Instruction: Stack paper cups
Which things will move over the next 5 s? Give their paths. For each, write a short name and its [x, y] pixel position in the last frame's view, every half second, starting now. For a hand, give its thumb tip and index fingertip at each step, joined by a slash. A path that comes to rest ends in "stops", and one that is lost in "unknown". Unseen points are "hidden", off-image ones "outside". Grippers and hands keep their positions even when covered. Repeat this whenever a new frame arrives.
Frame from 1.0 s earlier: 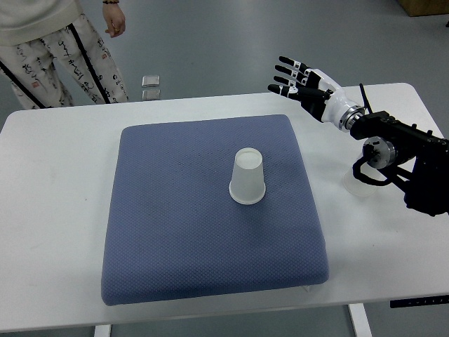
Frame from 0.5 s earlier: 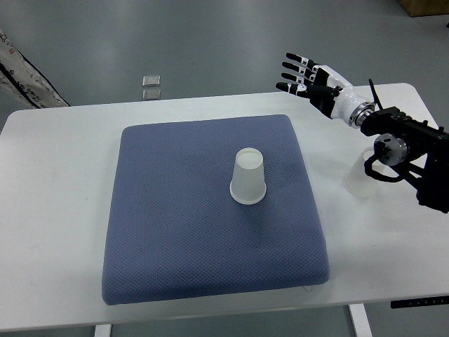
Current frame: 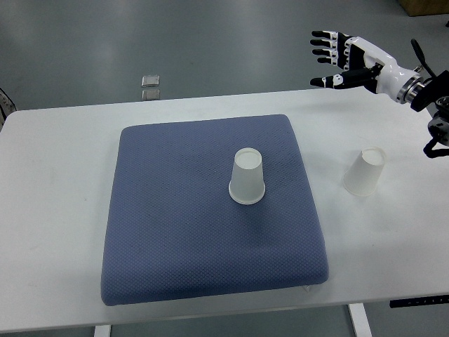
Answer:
white paper cup: [365, 172] [365, 172] [365, 172] [364, 172] [361, 171] [335, 145] [298, 120] [255, 135] [253, 146] [249, 164] [247, 171]
right robot hand: [311, 82]/[318, 60] [345, 123]/[330, 98] [379, 165]/[343, 135] [379, 176]/[343, 148] [371, 174]/[347, 157] [345, 147]/[322, 133] [311, 123]/[284, 110] [268, 136]/[238, 126] [266, 145]/[233, 133] [265, 150]/[217, 123] [258, 122]/[230, 74]

